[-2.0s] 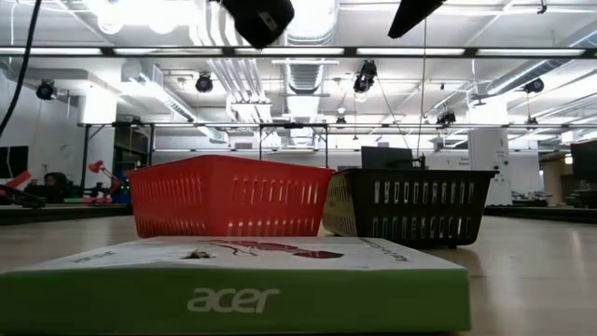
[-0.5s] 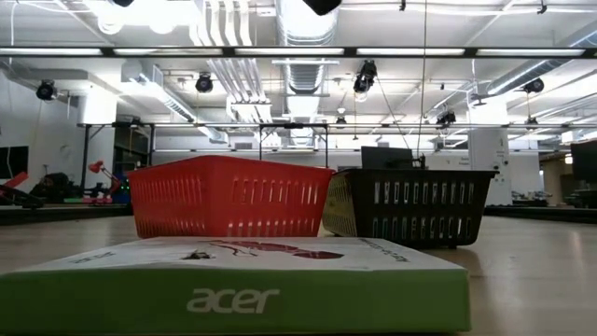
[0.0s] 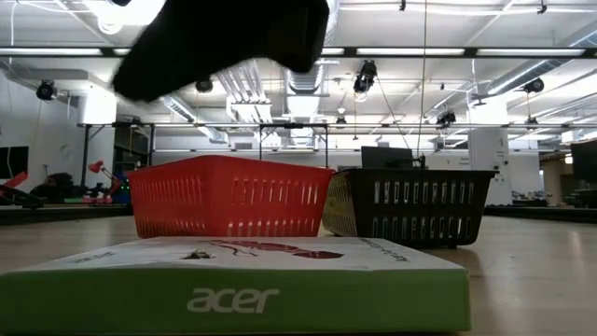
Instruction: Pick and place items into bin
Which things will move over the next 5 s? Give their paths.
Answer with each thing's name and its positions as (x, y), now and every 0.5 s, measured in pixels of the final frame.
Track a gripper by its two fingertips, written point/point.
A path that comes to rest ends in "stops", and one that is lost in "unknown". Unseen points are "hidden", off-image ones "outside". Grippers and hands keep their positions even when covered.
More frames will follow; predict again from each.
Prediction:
green and white Acer box: (241, 282) (241, 282) (241, 282) (248, 282) (263, 281) (263, 281) (291, 278) (182, 59) (202, 118) (216, 175) (227, 220)
robot's right gripper: outside/(113, 87) (36, 147)/(164, 188) (20, 201)/(158, 217) (64, 309)/(178, 275) outside/(188, 297) outside/(188, 316) (177, 304)/(180, 303) outside (154, 85)/(155, 86) (186, 125)/(194, 128) (171, 68)/(189, 78)

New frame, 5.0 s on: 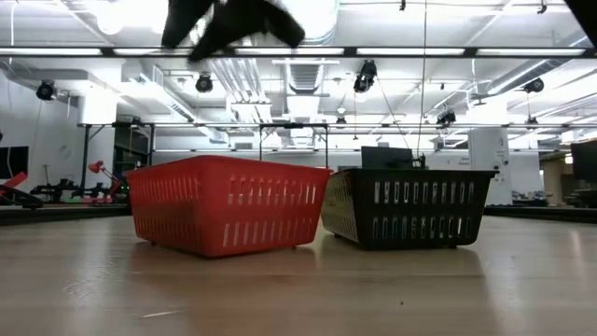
robot's left gripper: outside outside outside outside (164, 55)/(164, 55) (167, 79)/(167, 79) (153, 87)/(153, 87) stops
robot's right gripper: (171, 68)/(189, 78) outside (322, 7)/(322, 7) (407, 46)/(407, 46) (443, 80)/(443, 80) (450, 71)/(450, 71) (454, 84)/(454, 84) (461, 90)/(461, 90) (463, 76)/(463, 76) stops

